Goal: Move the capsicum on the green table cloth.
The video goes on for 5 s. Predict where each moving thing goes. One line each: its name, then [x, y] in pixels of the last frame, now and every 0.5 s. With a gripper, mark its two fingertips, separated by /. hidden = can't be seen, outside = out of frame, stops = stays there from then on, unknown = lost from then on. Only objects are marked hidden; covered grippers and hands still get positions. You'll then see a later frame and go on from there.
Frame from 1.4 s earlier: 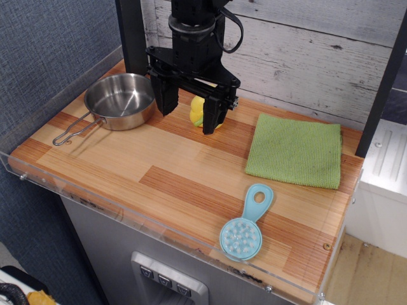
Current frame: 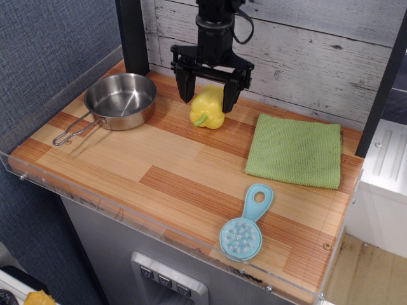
yellow bell pepper: [208, 107] [210, 107] [210, 107] [238, 100] [316, 103] [312, 121] [305, 132] [298, 144] stops
black gripper: [186, 102]/[226, 112] [188, 111]/[226, 120] [188, 113]/[225, 123] [212, 105]/[253, 118] [286, 107]/[333, 125] [283, 124]/[330, 140] [276, 131]/[322, 146] [269, 139]/[315, 152] [226, 82]/[279, 96] [179, 98]/[225, 111] [150, 108]/[191, 122]

